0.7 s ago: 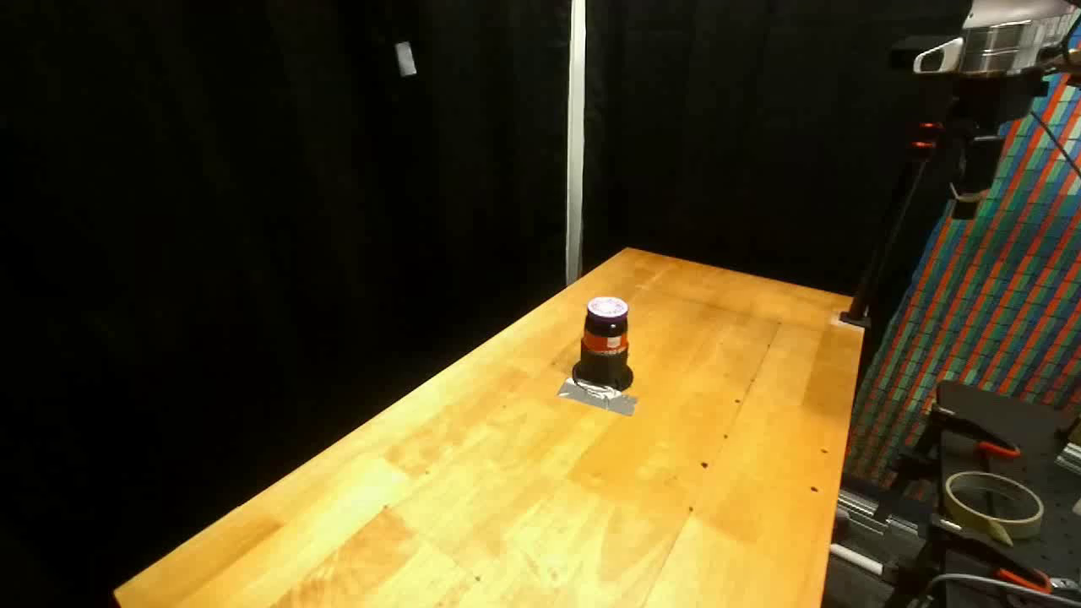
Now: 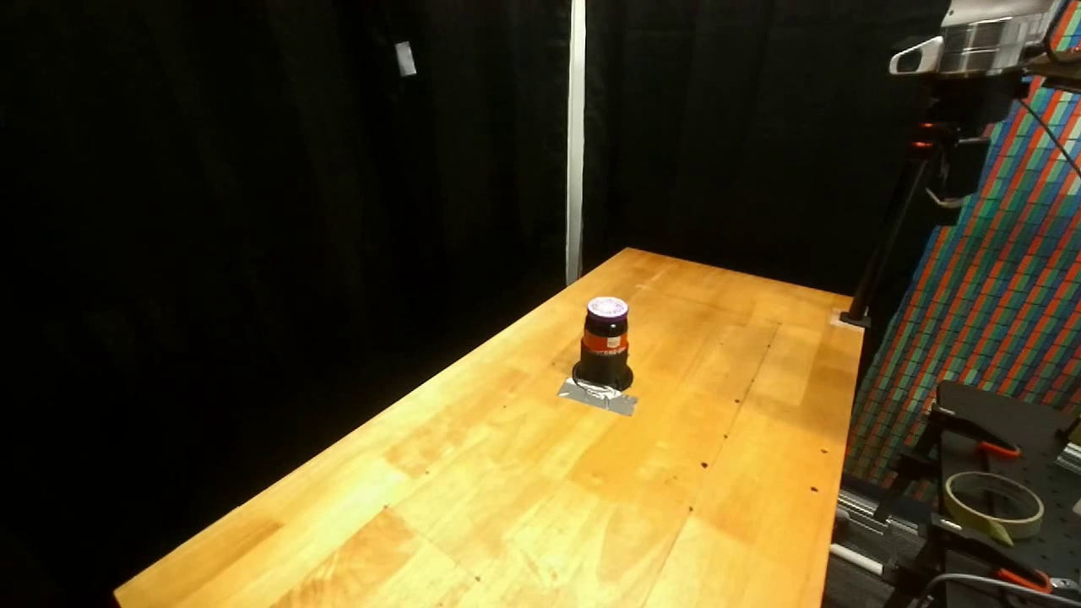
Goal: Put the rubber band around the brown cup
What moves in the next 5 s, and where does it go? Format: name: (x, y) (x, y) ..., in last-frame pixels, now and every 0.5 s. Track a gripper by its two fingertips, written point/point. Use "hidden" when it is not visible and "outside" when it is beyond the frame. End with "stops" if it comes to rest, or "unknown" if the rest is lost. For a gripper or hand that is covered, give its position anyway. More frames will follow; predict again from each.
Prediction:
rubber band: (951, 206) (829, 233) (706, 259) (619, 280) (602, 288) (594, 295) (598, 302) (601, 309) (607, 315) (613, 316) (621, 320)
gripper: (933, 203)/(944, 223) (817, 239)/(825, 266) (675, 258)/(665, 290) (619, 269)/(601, 297) (606, 278)/(586, 304) (601, 295)/(580, 319) (603, 306)/(581, 330) (609, 310)/(586, 332) (622, 315)/(596, 335) (630, 314)/(604, 333) (649, 318)/(623, 339)

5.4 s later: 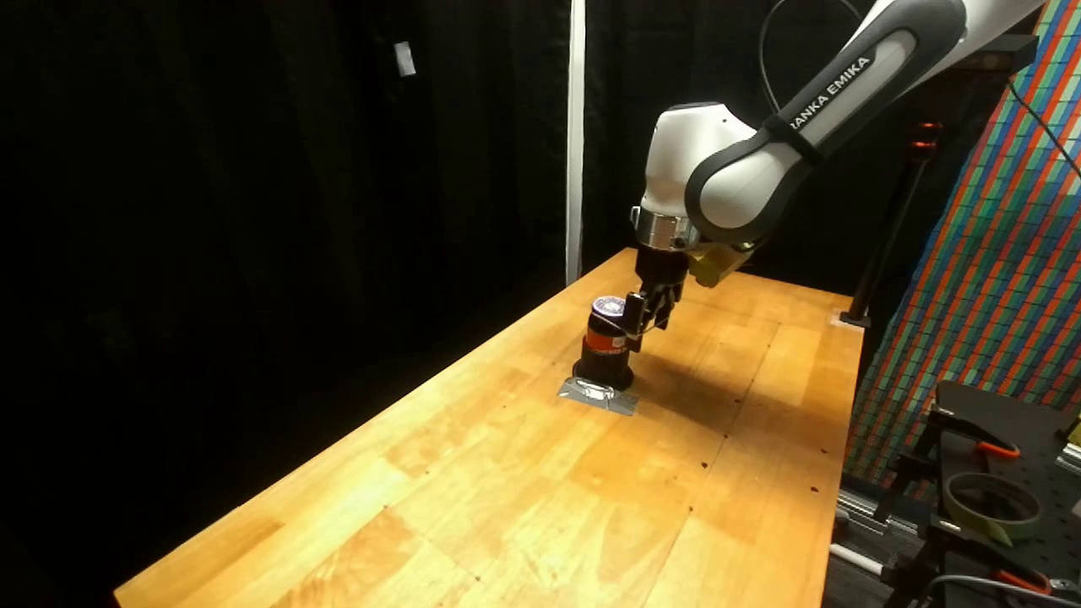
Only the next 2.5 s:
gripper: (659, 328)/(635, 349) (655, 335)/(642, 348) (653, 338)/(652, 339) (659, 333)/(659, 333) (666, 336)/(666, 337) (669, 318)/(668, 318)

